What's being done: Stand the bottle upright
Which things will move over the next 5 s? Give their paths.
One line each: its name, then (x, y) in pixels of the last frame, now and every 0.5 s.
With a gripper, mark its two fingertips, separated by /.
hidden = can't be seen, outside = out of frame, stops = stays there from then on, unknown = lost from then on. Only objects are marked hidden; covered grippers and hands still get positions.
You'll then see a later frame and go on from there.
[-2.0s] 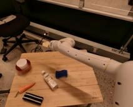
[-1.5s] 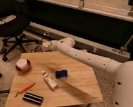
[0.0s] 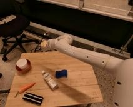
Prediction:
robot's right gripper: (48, 45)/(38, 45) (47, 44)/(37, 45) (46, 46)/(36, 49) (46, 49)/(36, 55) (42, 54)/(31, 61) (43, 57)/(33, 64) (44, 61)/(34, 68) (45, 65)/(35, 71) (45, 66)/(36, 73) (45, 68)/(37, 75) (45, 69)/(36, 75)

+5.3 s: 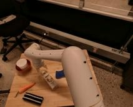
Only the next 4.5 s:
white plastic bottle: (50, 81) (50, 81) (50, 81) (49, 79) (48, 77) (47, 74) (45, 71) (44, 67) (43, 64) (43, 62)
robot's right gripper: (45, 69)/(36, 76) (46, 71)/(38, 77) (46, 71)/(37, 77) (45, 71)/(39, 76) (45, 70)/(39, 74) (43, 65)/(37, 68) (42, 60)/(35, 63) (41, 55)/(34, 58) (41, 53)/(34, 56) (42, 53)/(34, 56)

